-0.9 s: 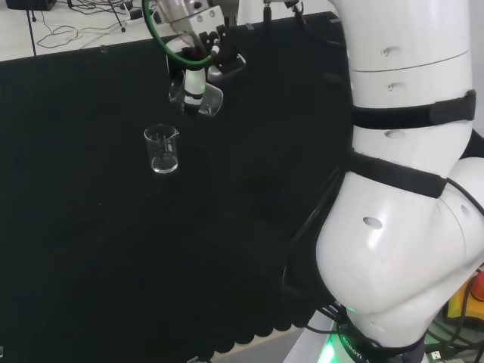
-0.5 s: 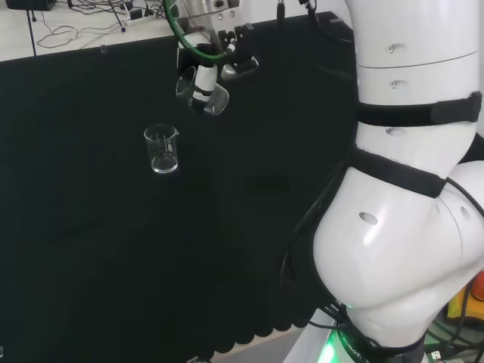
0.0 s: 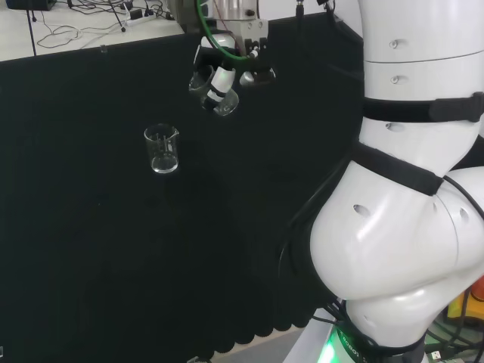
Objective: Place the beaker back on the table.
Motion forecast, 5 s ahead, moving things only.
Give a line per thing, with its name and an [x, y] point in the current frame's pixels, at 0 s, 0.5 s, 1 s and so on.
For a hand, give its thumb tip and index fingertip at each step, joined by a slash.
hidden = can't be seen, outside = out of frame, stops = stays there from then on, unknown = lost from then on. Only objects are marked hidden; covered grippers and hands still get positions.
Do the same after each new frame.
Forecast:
clear glass beaker: [214, 91] [223, 101] [227, 112] [231, 116] [234, 118] stops
robot hand: [207, 107]/[197, 79] [215, 116]/[208, 88] [218, 123]/[213, 97] [221, 126]/[217, 100] [224, 127]/[221, 103] [225, 128]/[224, 104] [227, 129]/[226, 105] [227, 132]/[226, 107] [230, 131]/[224, 104] [233, 125]/[221, 96] [232, 121]/[220, 92]

